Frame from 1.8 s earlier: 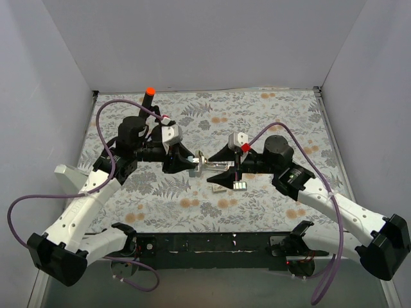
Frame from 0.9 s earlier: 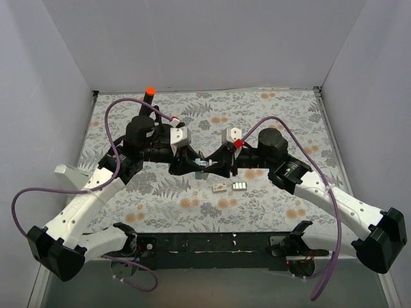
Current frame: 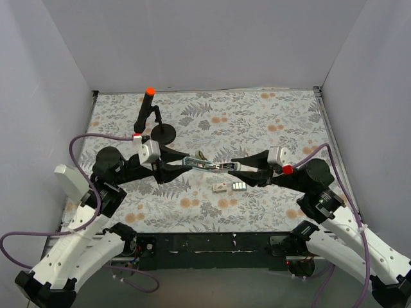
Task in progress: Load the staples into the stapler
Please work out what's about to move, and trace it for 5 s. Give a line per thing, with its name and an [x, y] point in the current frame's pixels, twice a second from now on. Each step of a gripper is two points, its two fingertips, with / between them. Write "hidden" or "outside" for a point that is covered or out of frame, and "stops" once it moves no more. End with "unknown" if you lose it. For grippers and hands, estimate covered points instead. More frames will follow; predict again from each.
light blue stapler: [213, 166] [225, 166] [223, 163] [220, 169] [220, 169] [218, 170] [209, 175] hidden [188, 186] stops
robot's left gripper: [188, 156]/[191, 164] [182, 157]/[183, 161] [173, 135]/[182, 152] [197, 143]/[202, 166] [220, 162]/[220, 180] [221, 171]/[221, 180] [215, 174]/[215, 182] [195, 181]/[196, 188] [183, 187]/[184, 193] [184, 187]/[184, 193] [187, 185]/[187, 191]
robot's right gripper: [229, 169]/[231, 160] [239, 171]/[242, 162] [235, 167]/[239, 159] [230, 172]/[232, 164] [229, 174]/[231, 165] [229, 175]/[231, 166] [228, 181]/[232, 165] [235, 178]/[245, 160] [237, 178]/[247, 161] [239, 177]/[250, 160] [239, 176]/[250, 160]

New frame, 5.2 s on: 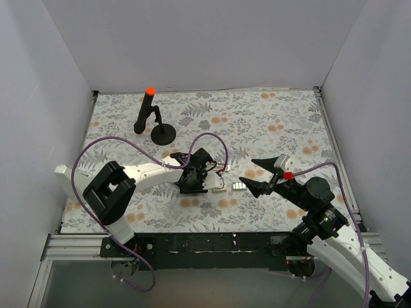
robot's left gripper: [187, 186]/[187, 192] [187, 186]/[188, 194] [192, 174]/[194, 194] [162, 126]/[187, 137] [128, 147]/[150, 140] [122, 149]/[145, 142] [124, 148]/[147, 142] [125, 148]/[148, 143] stops
robot's right gripper: [239, 176]/[251, 160] [240, 176]/[252, 160] [240, 176]/[251, 160] [243, 163]/[258, 154] [242, 165]/[262, 160] [241, 177]/[251, 175] [242, 178]/[245, 178] [242, 180]/[245, 180] stops

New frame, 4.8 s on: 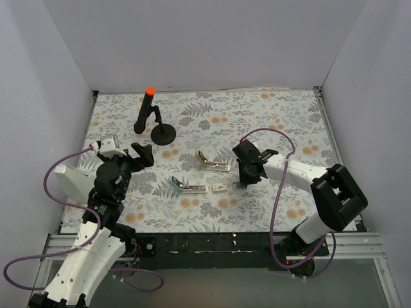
robot's right gripper: [243, 183]/[245, 183] [238, 183]/[242, 183] [243, 182]/[243, 182] [238, 182]/[245, 181] [243, 187]/[249, 186] [244, 184]/[246, 184] [236, 178]/[243, 176] [234, 183]/[240, 182] stops

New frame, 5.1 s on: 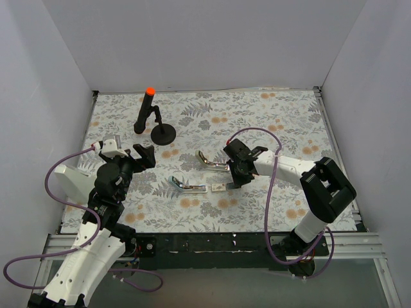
strip of staples: [234, 186] [234, 186] [234, 186] [234, 186] [235, 186] [235, 186] [235, 186] [236, 185] [237, 185] [237, 184] [230, 162]
robot's left gripper: [129, 149]/[152, 146] [129, 149]/[152, 146] [130, 149]/[152, 146] [130, 149]/[152, 146] [130, 149]/[152, 146] [130, 149]/[153, 146] [130, 150]/[153, 147] [130, 150]/[153, 147] [130, 150]/[153, 147] [133, 150]/[156, 147] [165, 145]/[181, 141]
robot's right gripper: [237, 185]/[239, 184] [237, 181]/[238, 181] [236, 181]/[238, 181] [237, 185]/[239, 184] [238, 184]/[238, 184] [238, 179]/[238, 179] [236, 185]/[240, 184] [236, 186]/[240, 185] [238, 185]/[238, 185] [238, 180]/[238, 179] [232, 166]/[233, 165]

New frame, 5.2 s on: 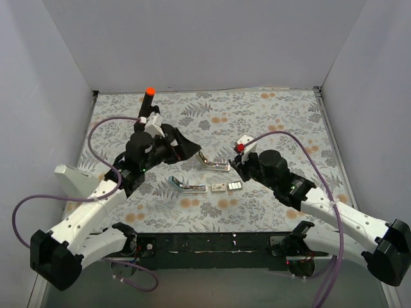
strip of staples: [230, 162] [231, 164] [232, 167] [231, 167] [230, 167] [230, 167] [229, 166] [226, 168] [229, 173] [232, 178] [232, 178]
robot's left gripper: [184, 151]/[200, 147] [216, 160]/[232, 158] [225, 158]/[235, 158] [226, 158]/[234, 158] [227, 159]/[231, 159] [228, 159]/[232, 159] [225, 162]/[228, 162] [219, 161]/[221, 162] [228, 173]/[230, 175] stops
robot's right gripper: [231, 163]/[231, 163] [229, 163]/[229, 162] [229, 165]/[229, 165] [229, 165]/[229, 165] [229, 165]/[229, 164] [229, 165]/[229, 165] [225, 170]/[233, 162] [226, 174]/[233, 159] [228, 184]/[228, 169] [227, 184]/[227, 172] [227, 184]/[226, 174]

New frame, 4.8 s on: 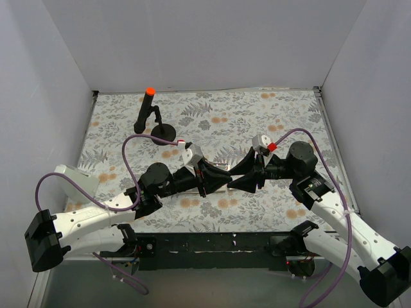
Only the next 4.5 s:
robot's left gripper: [231, 175]/[232, 178] [231, 173]/[232, 176] [231, 173]/[232, 176] [222, 161]/[231, 177] [152, 142]/[173, 142] [122, 150]/[144, 146] [119, 152]/[143, 149] stops
robot's right gripper: [227, 184]/[226, 173] [227, 185]/[226, 176] [227, 182]/[227, 179] [227, 181]/[227, 179] [222, 192]/[223, 190] [224, 207]/[225, 205] [224, 208]/[225, 205] [222, 209]/[225, 203] [219, 208]/[221, 202] [221, 206]/[222, 204]

